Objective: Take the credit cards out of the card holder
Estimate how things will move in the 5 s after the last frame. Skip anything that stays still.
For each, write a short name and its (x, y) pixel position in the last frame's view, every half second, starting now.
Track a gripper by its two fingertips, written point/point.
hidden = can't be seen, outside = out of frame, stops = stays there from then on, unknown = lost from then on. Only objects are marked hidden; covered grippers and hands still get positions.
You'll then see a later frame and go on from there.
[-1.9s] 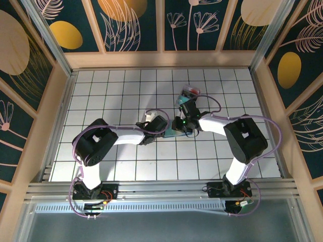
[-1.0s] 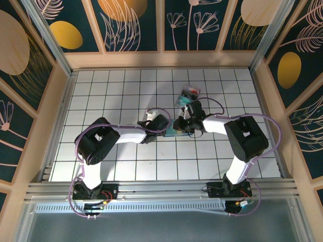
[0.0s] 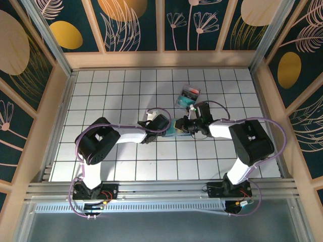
teal credit card: (172, 127) (173, 126) (174, 125) (175, 126) (173, 126) (175, 125) (181, 115) (185, 105) stops
robot's left gripper: (144, 124)/(161, 124) (144, 123)/(161, 124) (144, 123)/(161, 123) (148, 119)/(166, 119) (146, 121)/(163, 122) (147, 122)/(164, 123) (146, 120)/(163, 119) (142, 119)/(159, 119) (143, 122)/(160, 123) (141, 121)/(158, 122) (140, 120)/(157, 121)
robot's right gripper: (173, 125)/(174, 126) (173, 124)/(174, 124) (176, 125)/(176, 125) (176, 124)/(176, 124) (175, 124)/(176, 124) (173, 126)/(173, 126) (180, 114)/(180, 114) (187, 99)/(187, 99) (191, 96)/(191, 96) (189, 97)/(189, 97) (188, 100)/(188, 100)

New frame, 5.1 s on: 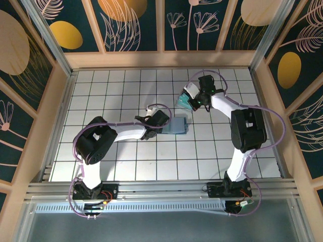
blue card holder: (172, 126) (172, 126) (172, 126) (171, 126) (171, 126) (171, 126) (169, 126) (167, 129) stops
robot's left gripper: (140, 119)/(157, 121) (140, 116)/(158, 118) (132, 108)/(150, 105) (115, 118)/(131, 108) (114, 118)/(129, 108) (114, 120)/(129, 110) (115, 119)/(131, 110) (133, 120)/(150, 115) (137, 129)/(154, 126) (137, 129)/(154, 125) (138, 124)/(155, 122)
robot's right gripper: (188, 100)/(188, 100) (186, 102)/(189, 99) (182, 93)/(187, 91) (160, 125)/(167, 123) (158, 127)/(166, 126) (158, 128)/(166, 127) (162, 127)/(164, 127) (161, 131)/(163, 130) (160, 131)/(162, 130) (166, 125)/(169, 125) (180, 120)/(184, 121)

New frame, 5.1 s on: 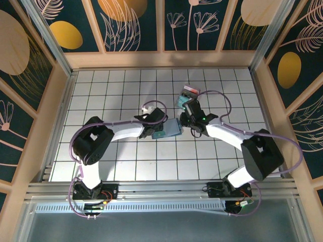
robot's left gripper: (141, 122)/(158, 121) (154, 119)/(171, 121) (146, 117)/(164, 116) (135, 124)/(152, 122) (133, 128)/(149, 126) stops
robot's right gripper: (181, 118)/(185, 118) (187, 111)/(192, 112) (185, 113)/(190, 113) (162, 119)/(166, 119) (160, 125)/(163, 126) (160, 126)/(163, 126) (160, 127)/(164, 127) (160, 127)/(163, 128) (159, 125)/(161, 126) (161, 125)/(161, 126) (165, 125)/(165, 125)

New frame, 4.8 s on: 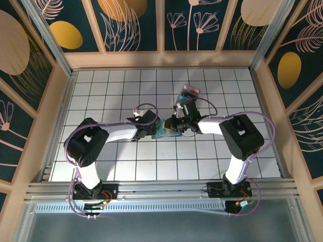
blue card holder: (167, 129) (167, 129) (167, 129) (167, 128) (167, 128) (167, 127) (167, 126) (165, 125) (161, 123) stops
teal credit card: (161, 128) (164, 128) (164, 127) (165, 127) (164, 126) (166, 125) (169, 125) (174, 118) (179, 107) (184, 102) (186, 98)
robot's left gripper: (134, 128)/(151, 126) (134, 128)/(150, 126) (136, 121)/(153, 119) (141, 124)/(157, 123) (142, 123)/(158, 123) (142, 123)/(158, 122) (141, 123)/(158, 122) (140, 119)/(156, 118) (134, 112)/(151, 112) (128, 107)/(146, 104) (121, 110)/(139, 105)
robot's right gripper: (162, 126)/(162, 126) (167, 126)/(167, 126) (167, 125)/(167, 125) (167, 125)/(167, 125) (165, 124)/(166, 124) (163, 125)/(164, 125) (167, 124)/(167, 124) (171, 121)/(172, 121) (180, 108)/(180, 108) (187, 100)/(187, 99) (186, 95)/(186, 95)

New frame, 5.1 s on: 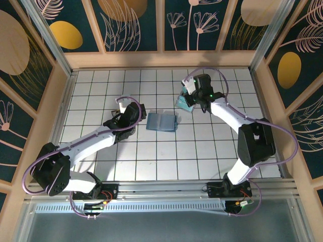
robot's left gripper: (121, 109)/(139, 104) (120, 109)/(138, 104) (120, 109)/(139, 104) (121, 110)/(139, 105) (121, 109)/(139, 104) (121, 109)/(139, 104) (121, 109)/(139, 104) (121, 108)/(140, 103) (121, 108)/(140, 103) (115, 107)/(133, 101) (94, 114)/(111, 104)
robot's right gripper: (186, 93)/(186, 93) (187, 96)/(187, 96) (188, 98)/(188, 98) (186, 99)/(187, 99) (185, 99)/(185, 99) (184, 100)/(184, 100) (184, 101)/(185, 101) (185, 101)/(186, 99) (185, 96)/(187, 94) (189, 93)/(193, 90) (211, 92)/(222, 90)

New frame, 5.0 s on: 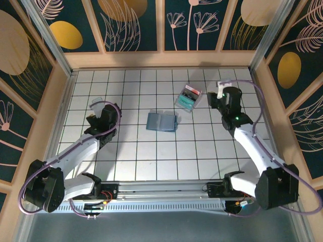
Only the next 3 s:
robot's left gripper: (94, 113)/(111, 104) (83, 116)/(100, 107) (79, 116)/(97, 109) (86, 113)/(104, 109) (82, 112)/(100, 107) stops
robot's right gripper: (210, 92)/(221, 90) (220, 102)/(239, 105) (224, 110)/(243, 114) (224, 109)/(243, 112) (222, 108)/(241, 111) (220, 105)/(237, 107) (219, 107)/(237, 109)

